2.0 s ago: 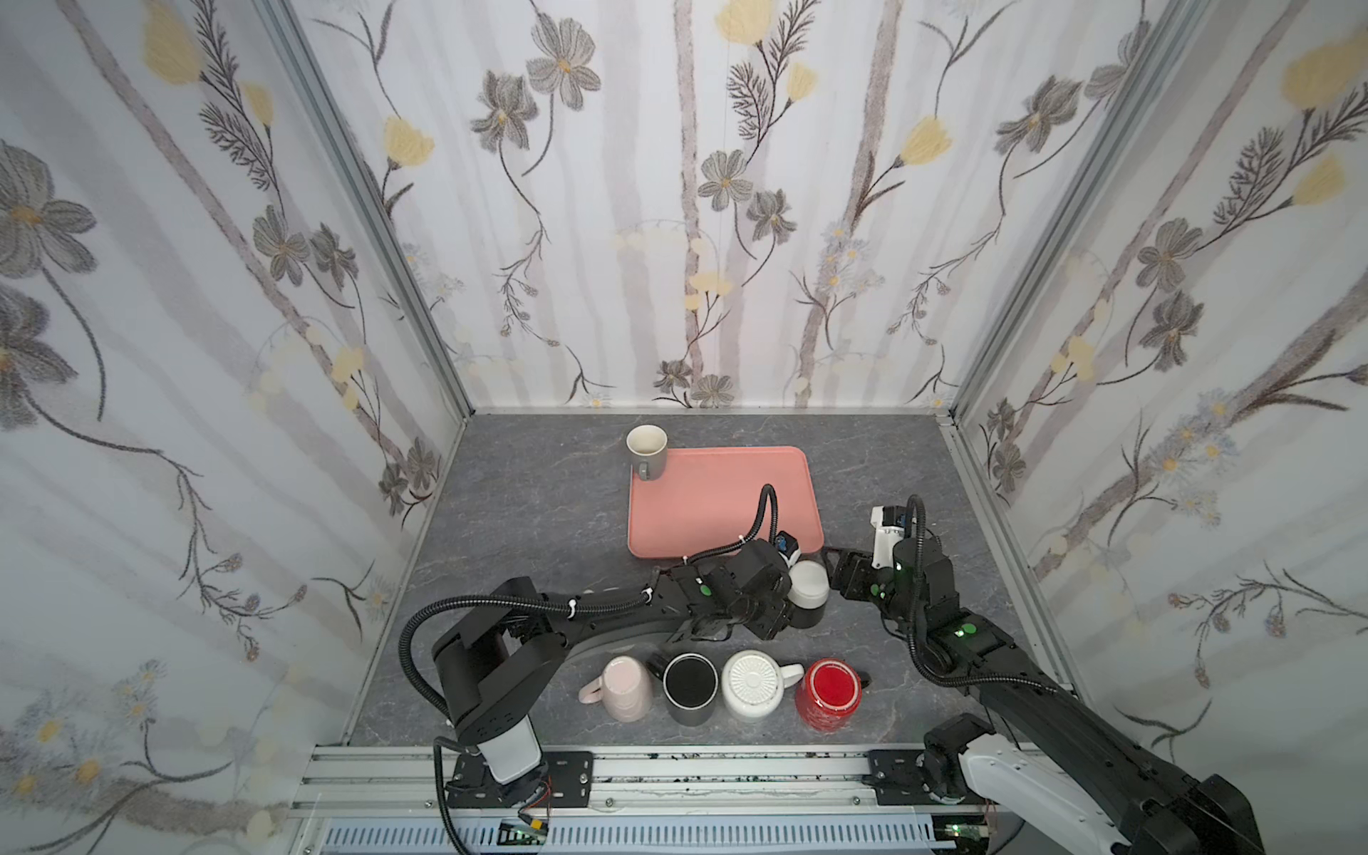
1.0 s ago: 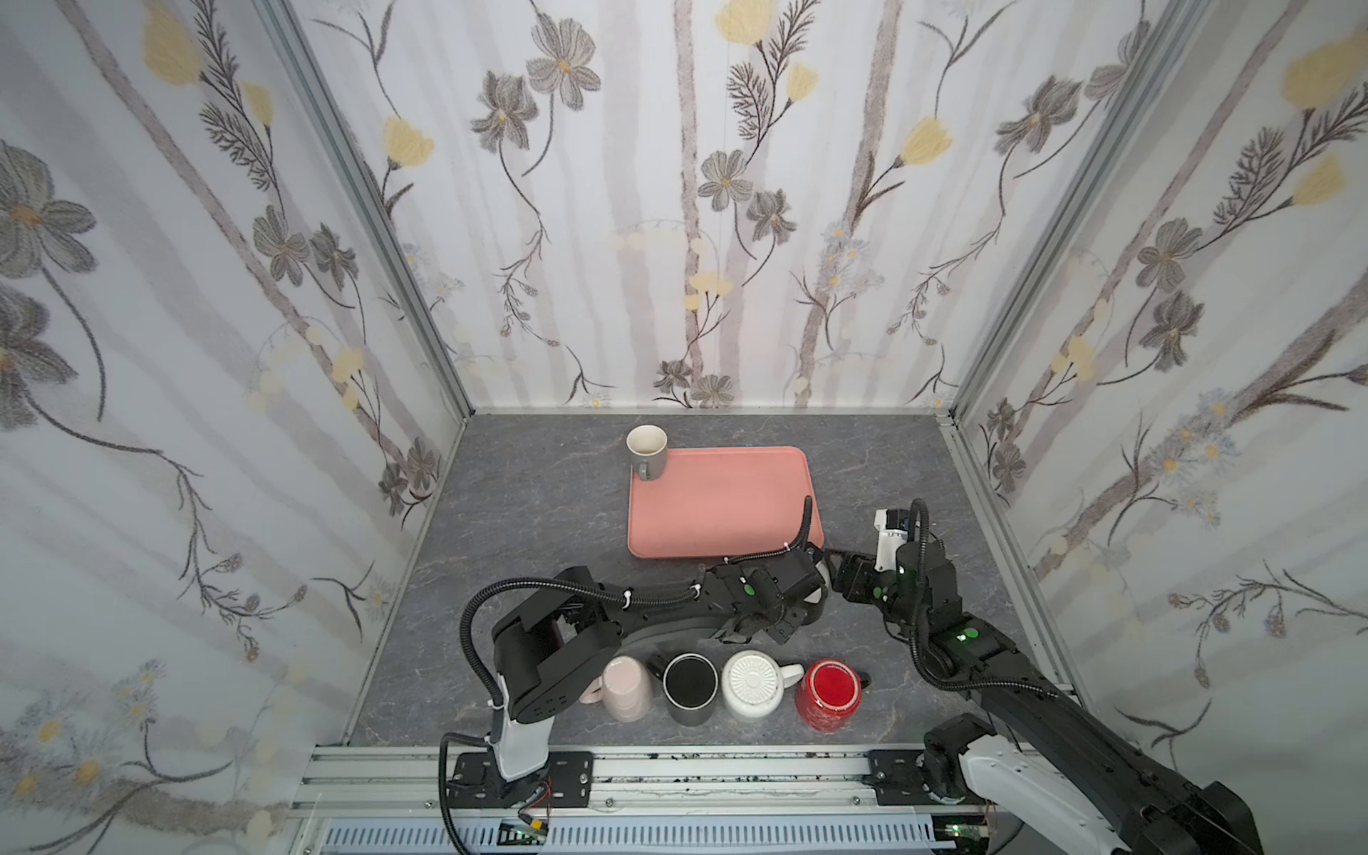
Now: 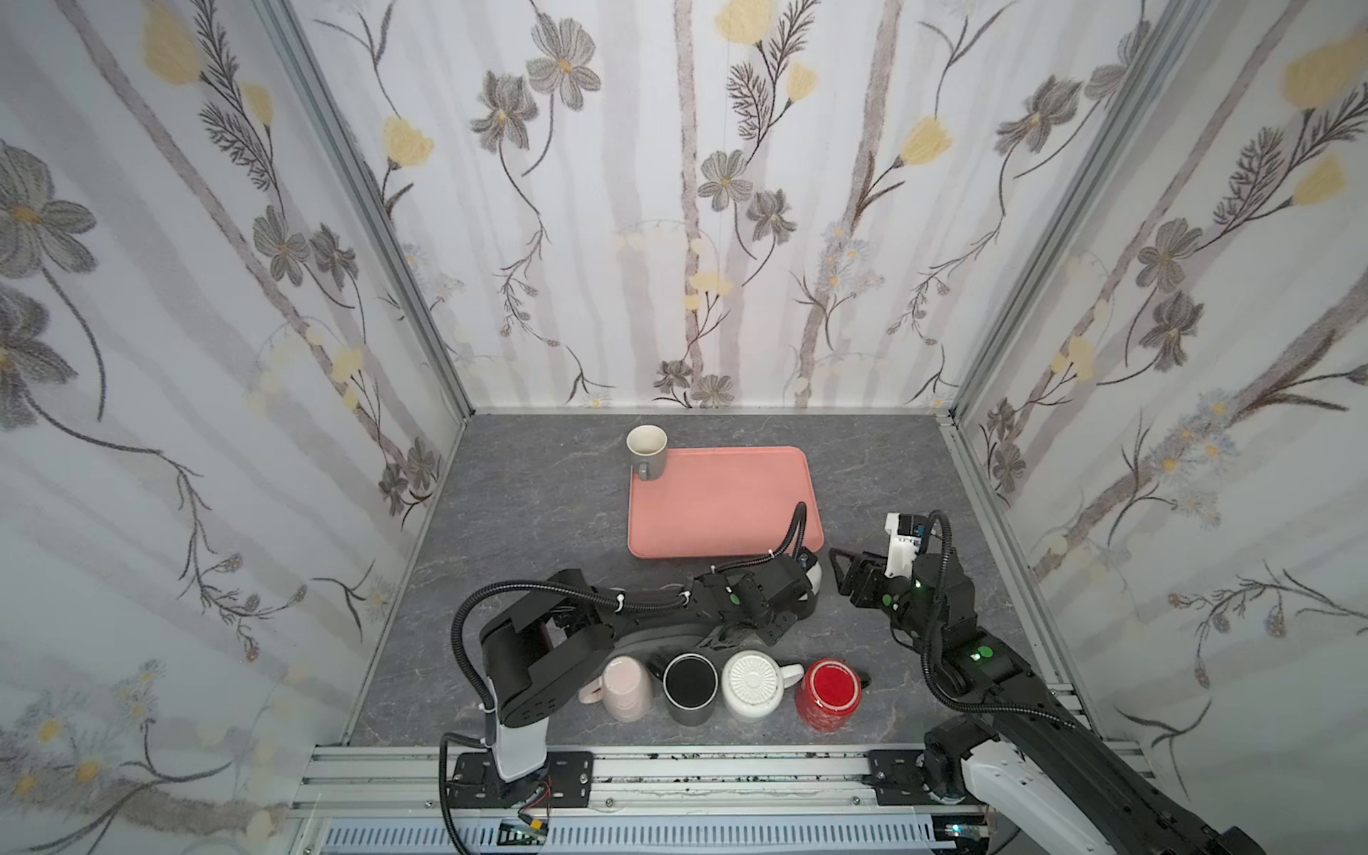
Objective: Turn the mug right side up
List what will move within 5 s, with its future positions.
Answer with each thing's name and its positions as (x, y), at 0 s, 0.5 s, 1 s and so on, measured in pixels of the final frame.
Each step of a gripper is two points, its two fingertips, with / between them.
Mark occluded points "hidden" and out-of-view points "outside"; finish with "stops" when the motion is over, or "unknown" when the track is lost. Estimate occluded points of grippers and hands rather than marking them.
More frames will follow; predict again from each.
black mug with white base: (804, 584) (756, 503) (743, 483) (738, 479) (734, 475) (735, 458) (714, 459) (703, 455) (694, 449) stops
robot's left gripper: (777, 600)/(780, 603) (745, 526)/(749, 528) (724, 503)/(728, 505) (727, 510)/(730, 513) (724, 506)/(727, 509) (664, 489)/(702, 513) (616, 502)/(660, 514) (603, 514)/(647, 528) (605, 516)/(649, 530) (605, 517)/(650, 530) (636, 518)/(684, 527)
robot's right gripper: (833, 552)/(862, 556) (832, 538)/(858, 535) (768, 549)/(776, 531) (737, 537)/(735, 521) (733, 518)/(733, 518) (748, 486)/(750, 486) (726, 483)/(730, 482) (716, 472)/(719, 471) (714, 468)/(717, 467) (702, 467)/(730, 457) (751, 525)/(788, 515)

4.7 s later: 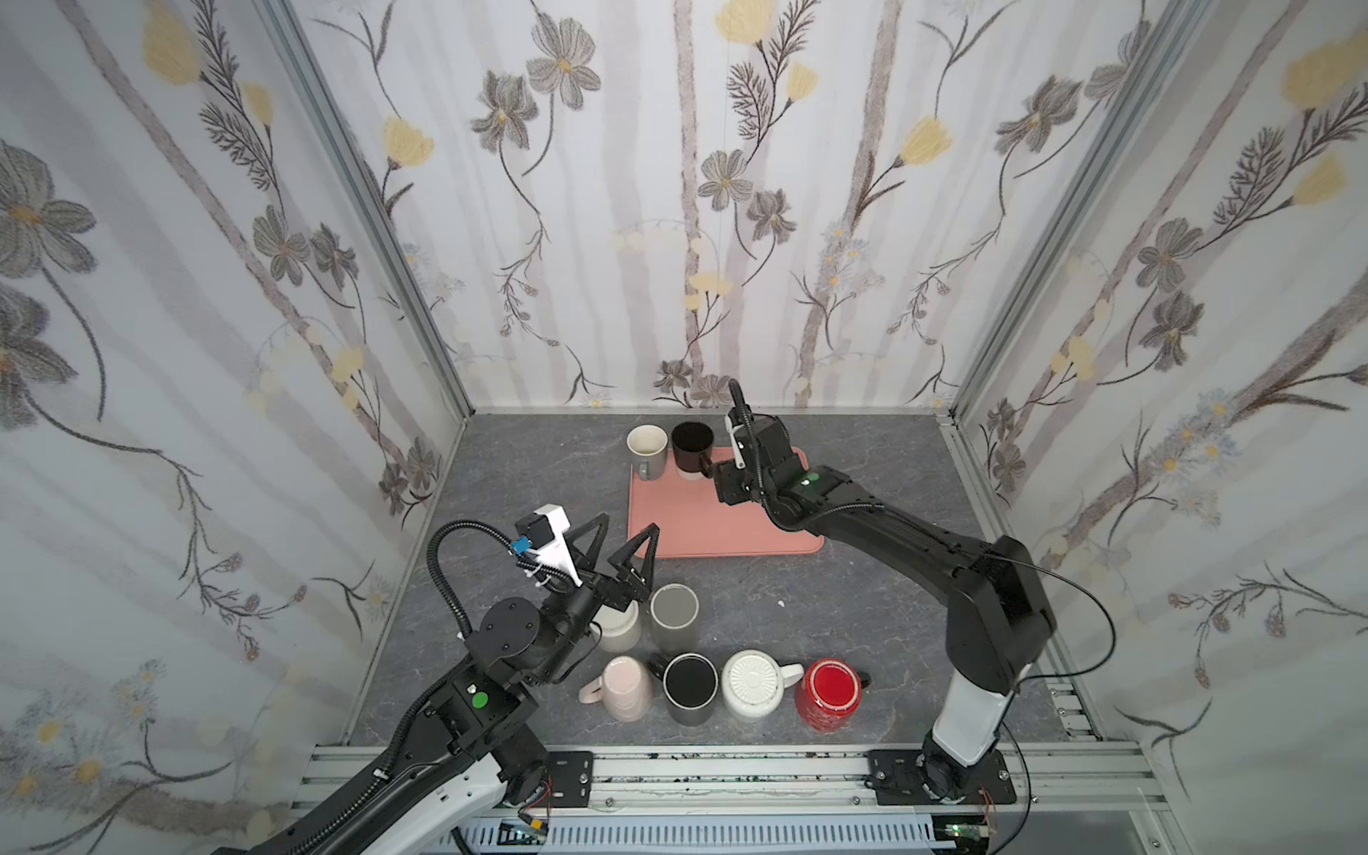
white mug: (755, 684) (755, 684) (755, 684) (755, 682) (749, 655) (742, 608) (742, 605) (737, 611) (729, 619) (733, 612) (744, 598)
robot's left gripper: (609, 517)/(655, 528) (656, 526)/(704, 537) (654, 531)/(702, 542) (648, 528)/(696, 538) (640, 531)/(689, 541) stops
robot's right gripper: (715, 472)/(749, 463) (774, 556)/(813, 548) (758, 665)/(800, 634) (739, 705)/(777, 660) (735, 676)/(771, 642) (721, 615)/(767, 591) (760, 602)/(803, 585) (753, 618)/(771, 609) (752, 639)/(771, 625) (752, 638)/(765, 628) (766, 629)/(770, 626)

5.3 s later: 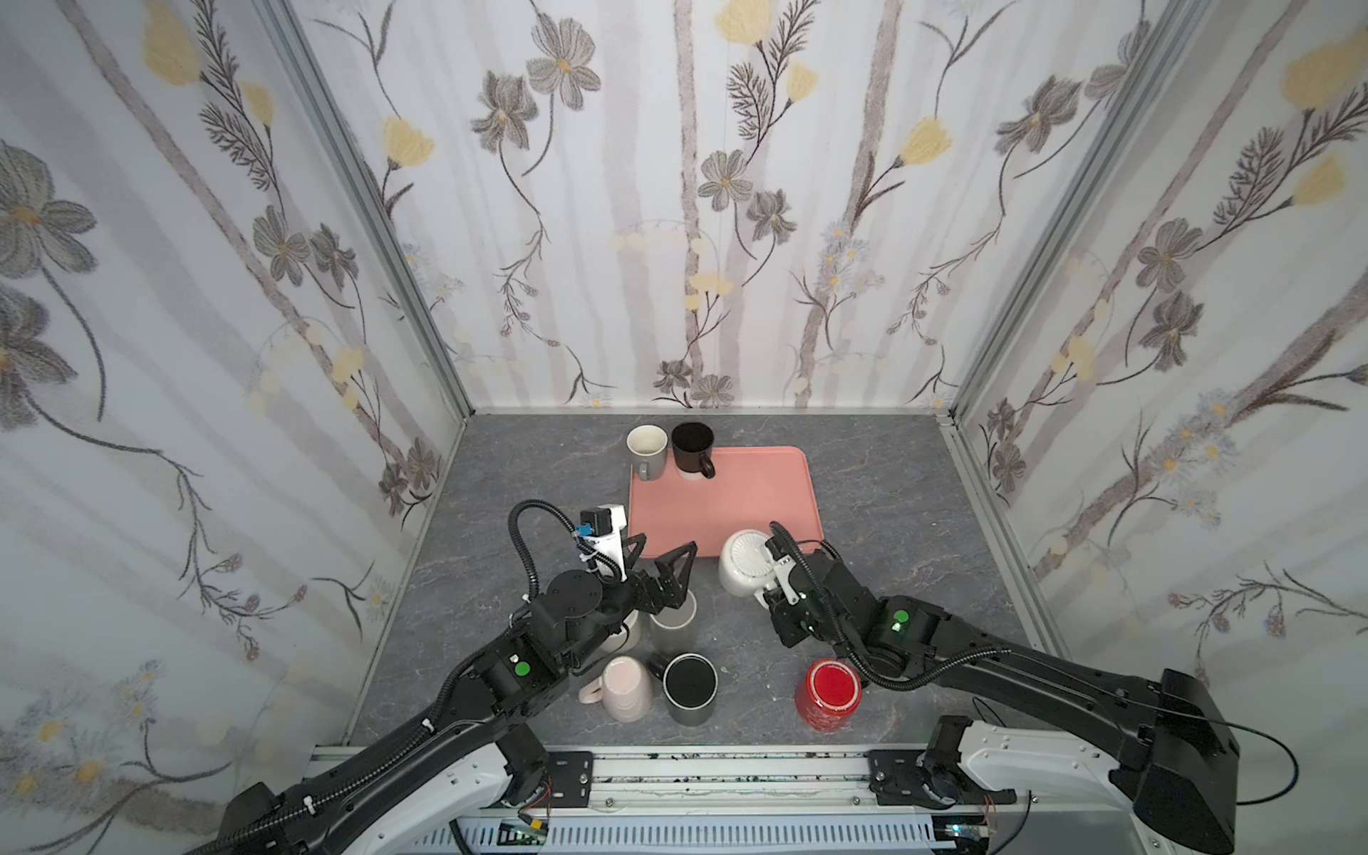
white mug: (750, 564) (727, 475) (704, 478) (687, 480) (719, 467) (742, 460) hidden hidden hidden hidden hidden
robot's left gripper: (646, 536)/(693, 545) (670, 527)/(699, 540) (682, 518)/(694, 533) (685, 518)/(685, 519) (701, 501)/(704, 502) (726, 494)/(729, 494) (736, 473)/(739, 474) (739, 463)/(742, 464) (733, 462)/(737, 463) (729, 463)/(742, 467) (747, 433)/(779, 439)
robot's right gripper: (769, 595)/(773, 593) (741, 518)/(745, 516) (716, 519)/(717, 516) (703, 528)/(704, 525) (745, 528)/(760, 516) (803, 534)/(828, 532) (833, 544)/(859, 543) (847, 551)/(875, 550) stops

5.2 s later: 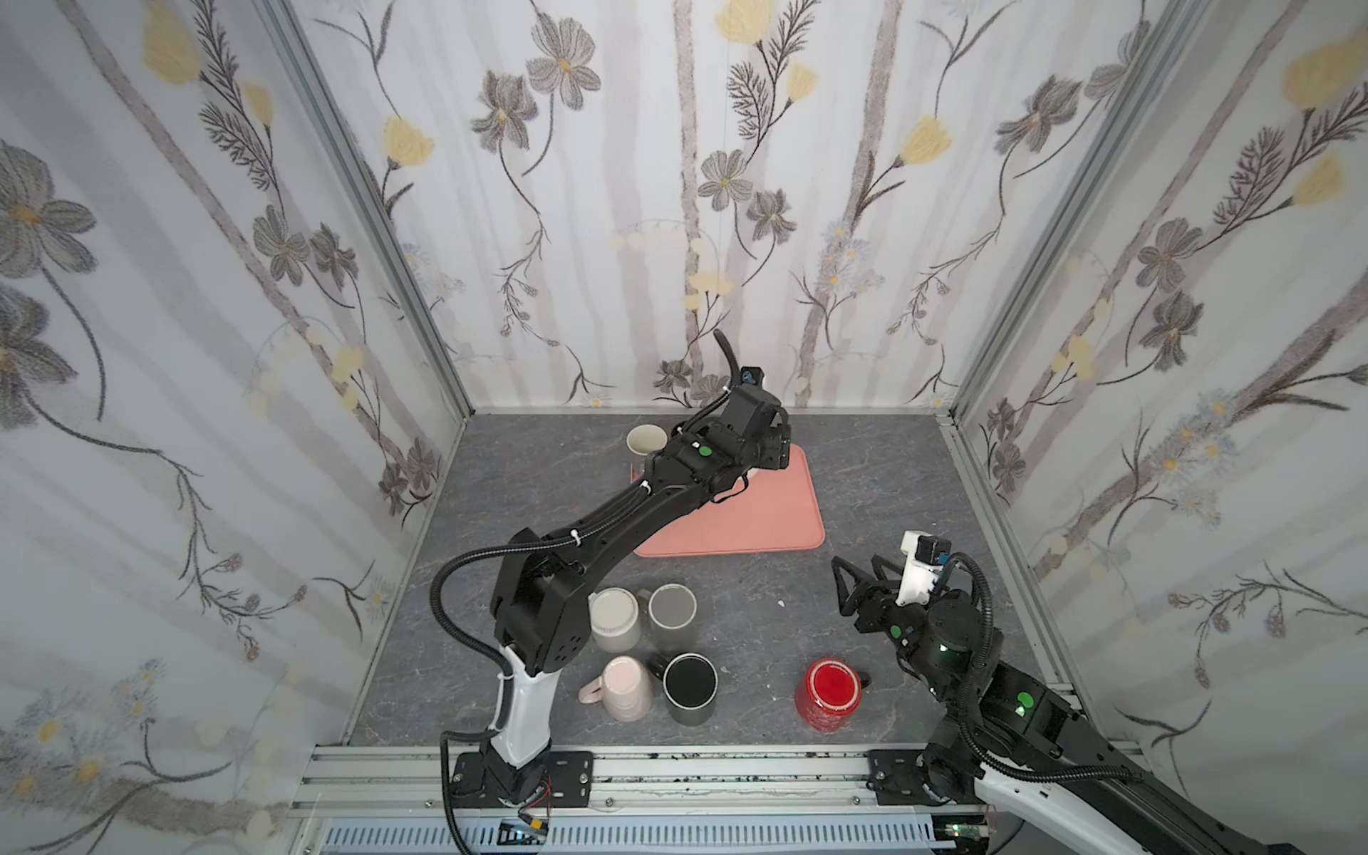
red mug: (829, 695) (829, 695) (829, 695) (829, 695) (815, 687) (757, 650) (757, 650) (757, 650) (742, 669) stops
robot's left gripper: (747, 431)/(787, 436) (694, 459)/(746, 464) (637, 516)/(682, 523) (628, 528)/(674, 534) (625, 528)/(671, 532) stops
robot's right gripper: (837, 560)/(873, 560) (812, 596)/(847, 592) (813, 627)/(850, 627) (832, 672)/(889, 681) (800, 704)/(854, 709) (745, 648)/(787, 657) (785, 597)/(825, 594) (782, 600)/(815, 591) (779, 663)/(812, 647) (765, 679)/(798, 658) (746, 689)/(783, 662)

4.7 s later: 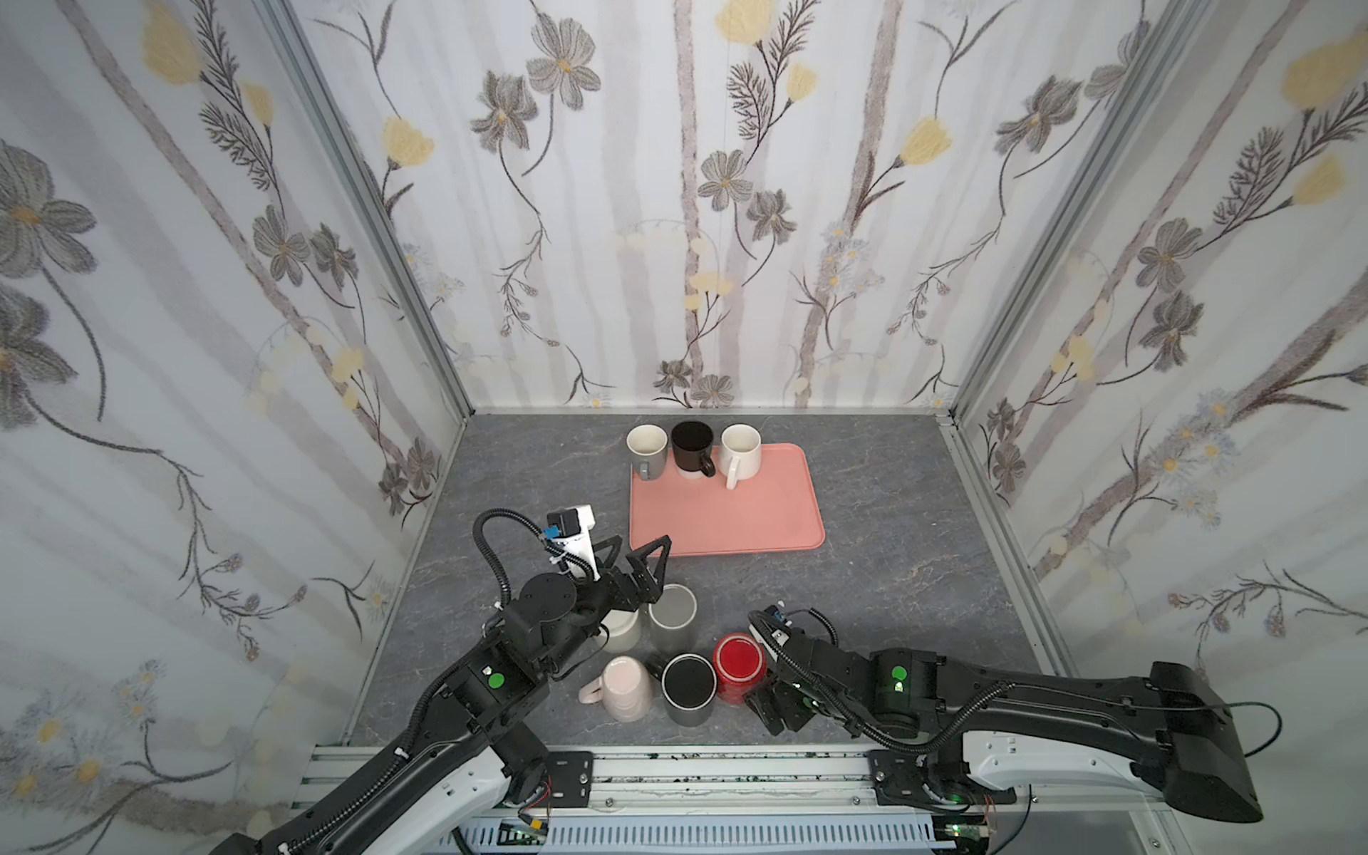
red mug: (742, 667) (737, 657) (733, 648) (733, 642) (743, 620) (757, 554) (747, 488) (734, 481) (725, 475) (699, 475) (656, 502)
robot's left gripper: (622, 538)/(667, 540) (624, 539)/(668, 540) (626, 538)/(671, 539) (629, 539)/(673, 540) (639, 543)/(682, 544) (663, 527)/(701, 535) (707, 526)/(723, 536) (715, 522)/(723, 530) (716, 519)/(718, 521) (685, 503)/(689, 503) (648, 523)/(652, 523)
robot's right gripper: (749, 698)/(787, 666) (741, 674)/(773, 654) (747, 673)/(762, 664) (747, 664)/(758, 658) (757, 657)/(759, 656) (782, 577)/(785, 576) (753, 517)/(755, 517) (734, 527)/(735, 526) (734, 528)/(735, 525) (773, 541)/(784, 537) (788, 548)/(801, 545)

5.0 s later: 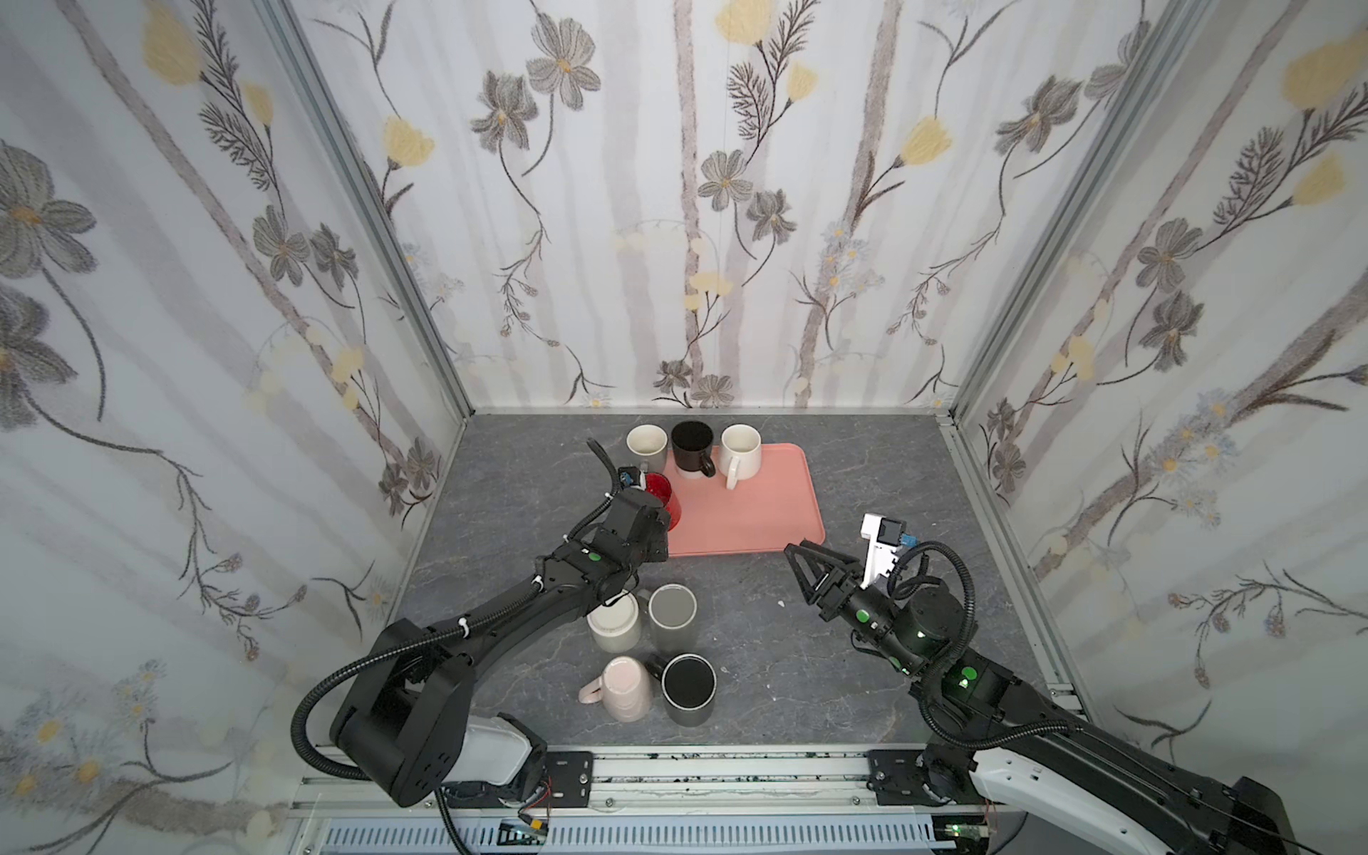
dark grey mug with pale rim: (688, 686) (688, 686) (688, 686) (688, 686) (688, 686) (704, 669) (731, 622) (738, 609) stops
robot's left gripper: (648, 523)/(652, 523) (649, 531)/(652, 531) (644, 532)/(659, 532) (626, 511)/(675, 505) (618, 525)/(665, 518) (619, 528)/(666, 522) (653, 538)/(700, 544) (701, 617)/(738, 634) (714, 629)/(737, 639) (712, 626)/(731, 635) (722, 623)/(724, 624)
robot's right gripper: (788, 548)/(801, 545) (798, 544)/(811, 543) (793, 547)/(810, 546) (713, 631)/(746, 606) (666, 691)/(707, 648) (679, 691)/(723, 649) (742, 638)/(792, 620) (778, 608)/(827, 601) (783, 605)/(831, 599) (785, 600)/(832, 593) (791, 597)/(837, 589)

